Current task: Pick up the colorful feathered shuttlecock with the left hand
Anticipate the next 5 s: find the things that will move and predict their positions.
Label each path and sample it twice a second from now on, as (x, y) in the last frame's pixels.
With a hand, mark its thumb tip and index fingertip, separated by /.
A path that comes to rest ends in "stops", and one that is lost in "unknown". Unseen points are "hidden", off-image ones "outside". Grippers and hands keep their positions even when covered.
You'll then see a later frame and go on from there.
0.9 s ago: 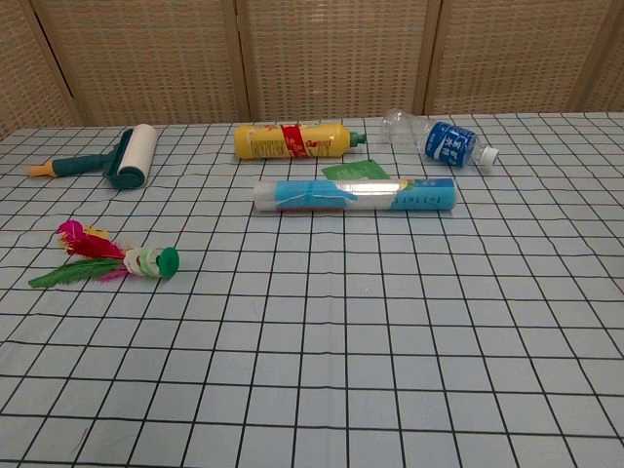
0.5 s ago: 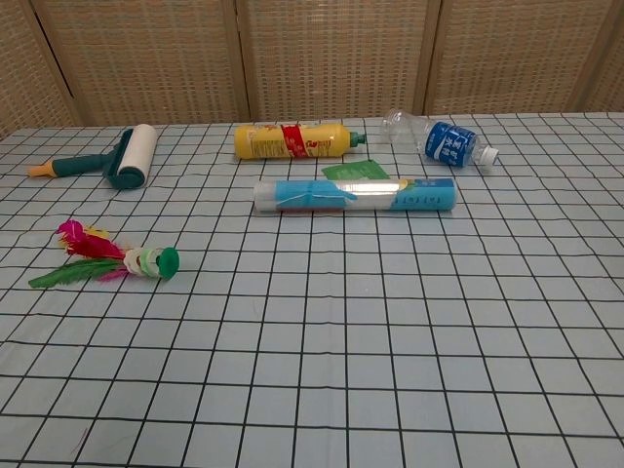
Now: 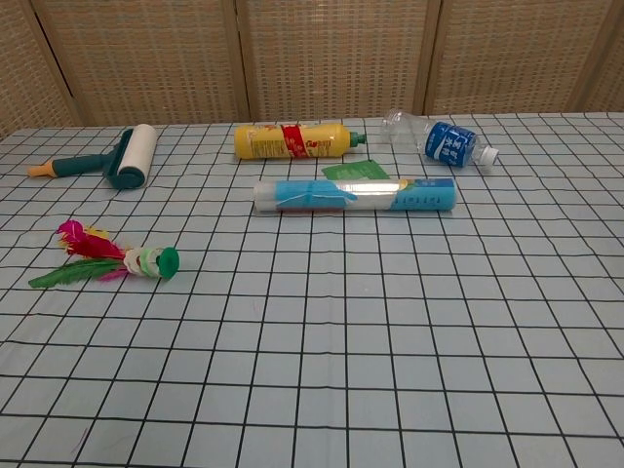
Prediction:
colorful feathered shuttlecock: (111, 257) (111, 257) (111, 257) (111, 257) (111, 257) (106, 259) (98, 224) (88, 174) (95, 186) (110, 190) (125, 185)
left robot hand: outside (0, 210)/(10, 184) (29, 238)/(41, 214) (61, 256)/(72, 235) (76, 259)/(87, 237) (74, 257)/(84, 237) (73, 213)/(81, 197) (75, 156)/(85, 141) (77, 176)/(112, 126) (57, 164)/(99, 71) (25, 129)/(55, 0)

